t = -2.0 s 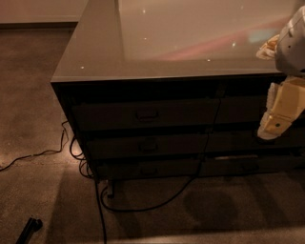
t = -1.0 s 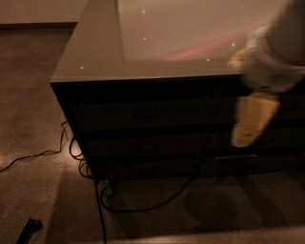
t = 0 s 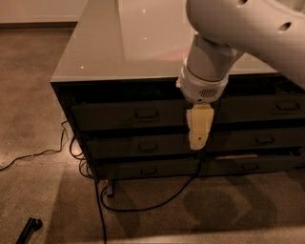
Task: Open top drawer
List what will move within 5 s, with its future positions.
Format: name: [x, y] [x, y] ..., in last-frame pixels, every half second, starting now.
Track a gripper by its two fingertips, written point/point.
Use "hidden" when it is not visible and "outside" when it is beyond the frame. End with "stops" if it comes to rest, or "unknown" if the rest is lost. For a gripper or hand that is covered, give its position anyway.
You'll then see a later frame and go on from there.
robot gripper: [196, 147]/[179, 85] [193, 146]/[177, 87] [183, 136]/[166, 83] [177, 133]/[158, 84] [173, 134]/[152, 85] [169, 138]/[150, 94] [169, 139]/[153, 100] [173, 137]/[161, 99] [182, 133]/[175, 96] [180, 134]/[174, 97] [179, 134]/[175, 97]

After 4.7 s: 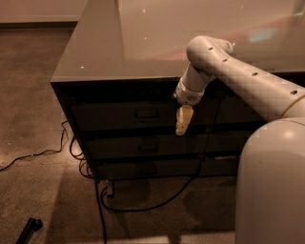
robot gripper: [179, 134]/[174, 97] [179, 134]/[176, 98] [178, 134]/[178, 99] [177, 135]/[178, 100] [173, 137]/[174, 103] [174, 130]/[174, 108] [174, 124]/[174, 113] [176, 124]/[175, 113] [177, 124]/[176, 114] [177, 124]/[176, 114] [178, 129]/[177, 106]

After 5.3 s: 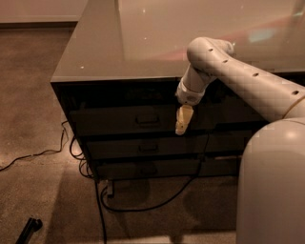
gray drawer with metal handle: [145, 117] [145, 117] [145, 117] [145, 118] [145, 120] [146, 124] [146, 125] [146, 125] [146, 127] stops
green snack bag: [144, 90] [144, 90] [144, 91] [145, 92] [145, 94] [145, 99] [145, 100] [145, 101] [146, 102] stops
robot gripper: [179, 133]/[177, 97] [176, 137]/[174, 100] [174, 135]/[173, 105] [173, 130]/[173, 110] [174, 121]/[173, 113] [175, 123]/[174, 115] [175, 124]/[174, 115] [176, 129]/[174, 116] [178, 142]/[175, 116] [180, 155]/[175, 117] [183, 158]/[178, 123]

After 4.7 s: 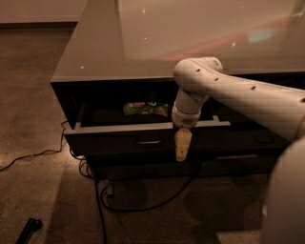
gray drawer with metal handle: [147, 128] [147, 129] [147, 129] [147, 129] [147, 129] [147, 129] [147, 129] [147, 129] [147, 130] [148, 136] [149, 142]
green snack bag: [146, 104] [146, 105] [146, 105] [146, 105] [146, 105] [146, 105] [146, 105] [146, 106] [147, 107] [147, 114] [148, 121]
robot gripper: [181, 160]/[175, 117] [183, 158]/[179, 125] [186, 155]/[184, 133] [188, 159]/[185, 134] [188, 165]/[182, 123] [186, 165]/[179, 116] [181, 163]/[175, 118] [177, 161]/[172, 123] [175, 157]/[173, 131] [177, 153]/[176, 143] [180, 160]/[179, 149]

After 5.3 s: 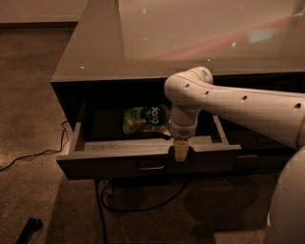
gray drawer with metal handle: [149, 142] [148, 140] [148, 137] [148, 137] [148, 137] [148, 137] [148, 137] [149, 143] [150, 149] [149, 147] [149, 146]
green snack bag: [148, 121] [148, 118] [148, 115] [148, 114] [148, 114] [148, 114] [148, 114] [148, 122] [149, 130] [148, 129] [148, 127]
robot gripper: [180, 160]/[179, 149] [180, 158]/[179, 147] [181, 165]/[177, 137] [182, 171]/[176, 129] [183, 172]/[176, 130] [186, 175]/[180, 135] [190, 178]/[184, 141] [193, 173]/[190, 154] [195, 173]/[193, 163] [194, 174]/[192, 160] [193, 182]/[188, 151]

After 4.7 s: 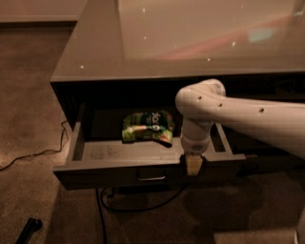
gray drawer with metal handle: [149, 146] [149, 146] [149, 145] [149, 145] [149, 145] [149, 145] [149, 145] [149, 144] [149, 140] [149, 142] [149, 143]
green snack bag: [148, 127] [149, 126] [149, 126] [149, 126] [149, 126] [149, 126] [148, 125] [148, 123] [148, 118] [148, 120] [149, 122]
robot gripper: [192, 174]/[191, 158] [194, 186]/[186, 148] [193, 190]/[184, 144] [198, 188]/[189, 140] [200, 182]/[192, 139] [200, 175]/[195, 141] [199, 167]/[197, 146] [198, 159]/[196, 149] [197, 152]/[195, 144] [200, 154]/[198, 147] [203, 157]/[201, 149]

